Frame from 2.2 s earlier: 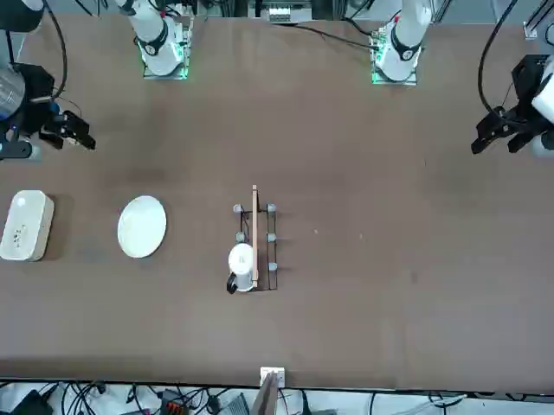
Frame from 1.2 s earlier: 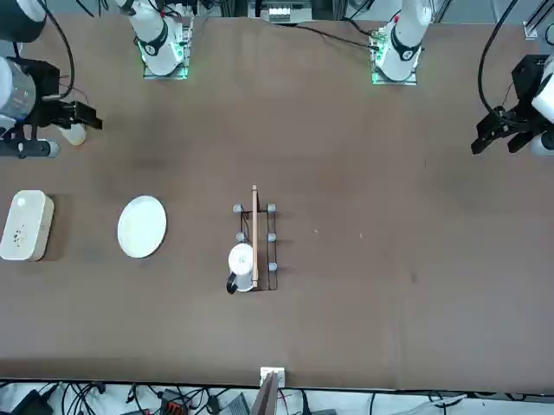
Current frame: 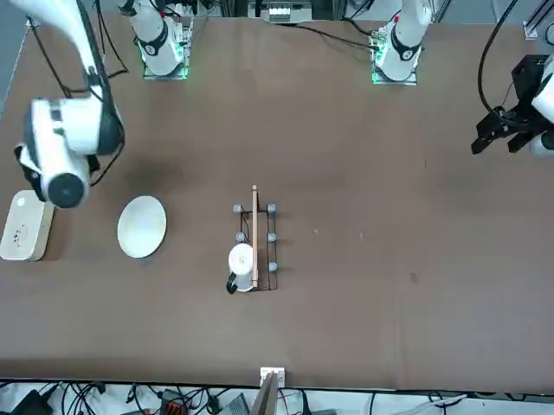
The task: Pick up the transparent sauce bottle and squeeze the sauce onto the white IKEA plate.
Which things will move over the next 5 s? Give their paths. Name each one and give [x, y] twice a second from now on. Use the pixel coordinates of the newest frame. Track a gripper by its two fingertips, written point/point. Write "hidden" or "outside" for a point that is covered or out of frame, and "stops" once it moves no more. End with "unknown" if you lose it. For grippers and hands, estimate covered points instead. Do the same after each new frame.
transparent sauce bottle with blue cap: hidden hidden hidden [65, 124] [65, 124] [65, 124] [65, 124] [61, 126] [56, 129] [68, 160] [79, 190]
left gripper: [50, 169]/[80, 157] [54, 158]/[80, 144] [57, 148]/[81, 130] [59, 139]/[80, 120] [56, 137]/[76, 118] [49, 131]/[69, 112] [54, 126]/[70, 115] [50, 130]/[67, 118] [47, 133]/[63, 120] [62, 165]/[74, 150] [77, 196]/[85, 180]

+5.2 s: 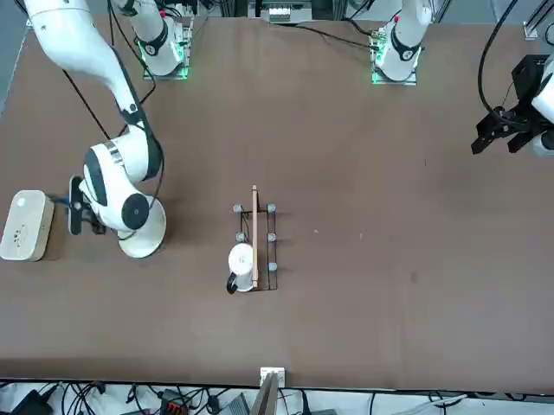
transparent sauce bottle with blue cap: [85, 206] [126, 224] [152, 219] [170, 211] [180, 204] [174, 206] [167, 208] [160, 210] [152, 213] [141, 206] [136, 198]
left gripper: [85, 212]/[90, 195] [126, 231]/[125, 214] [155, 228]/[148, 211] [174, 221]/[162, 204] [184, 214]/[171, 198] [180, 215]/[166, 198] [172, 218]/[158, 201] [164, 222]/[150, 203] [157, 225]/[142, 206] [146, 218]/[130, 201] [142, 211]/[126, 195]

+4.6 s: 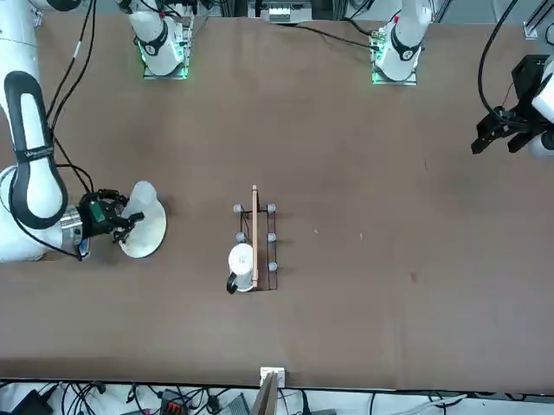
transparent sauce bottle with blue cap: [138, 204] [137, 194] [143, 182] [152, 181] [161, 188] [163, 200] [155, 209] [150, 212] [155, 211] [157, 213] [156, 216]
left gripper: [144, 216]/[127, 200] [143, 207]/[127, 191] [149, 196]/[132, 179] [159, 194]/[141, 178] [168, 201]/[150, 183] [170, 214]/[153, 195] [162, 223]/[145, 203] [155, 225]/[139, 206] [160, 223]/[147, 205] [160, 224]/[151, 205] [158, 227]/[153, 206]

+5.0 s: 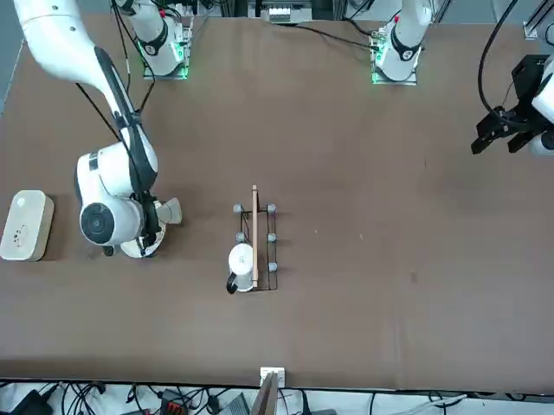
transparent sauce bottle with blue cap: [156, 216] [148, 211] [135, 207] [109, 200] [94, 185] [80, 166] [66, 137] [49, 117] [51, 114] [53, 111] [55, 111]
left gripper: [158, 227]/[153, 206] [151, 222]/[148, 201] [138, 217]/[138, 197] [110, 211]/[113, 192] [92, 195]/[99, 176] [76, 176]/[87, 156] [58, 144]/[72, 127] [42, 124]/[57, 108] [44, 120]/[59, 106] [46, 117]/[60, 103] [48, 117]/[62, 103]

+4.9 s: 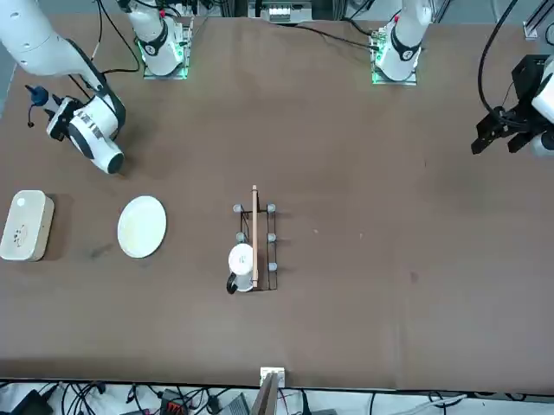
transparent sauce bottle with blue cap: [55, 109] [56, 116] [57, 120] [60, 122] stops
left gripper: [48, 115]/[61, 101] [48, 122]/[63, 109] [49, 127]/[64, 113] [51, 128]/[66, 113] [54, 132]/[69, 110] [55, 134]/[70, 109] [58, 137]/[73, 112] [69, 145]/[83, 121] [80, 169]/[95, 147] [85, 182]/[104, 164] [91, 192]/[115, 177]

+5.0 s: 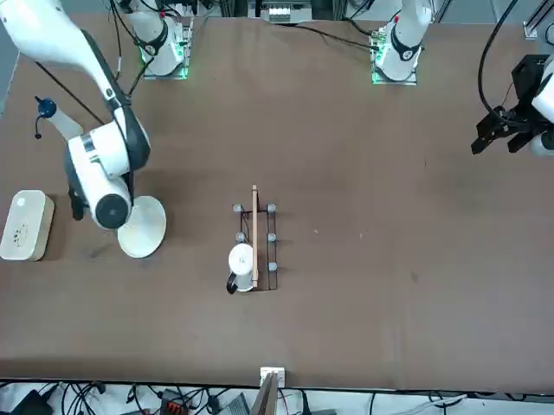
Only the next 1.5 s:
left gripper: [91, 192]/[115, 177] [113, 216]/[123, 195] [100, 188]/[107, 174] [88, 160]/[91, 152]

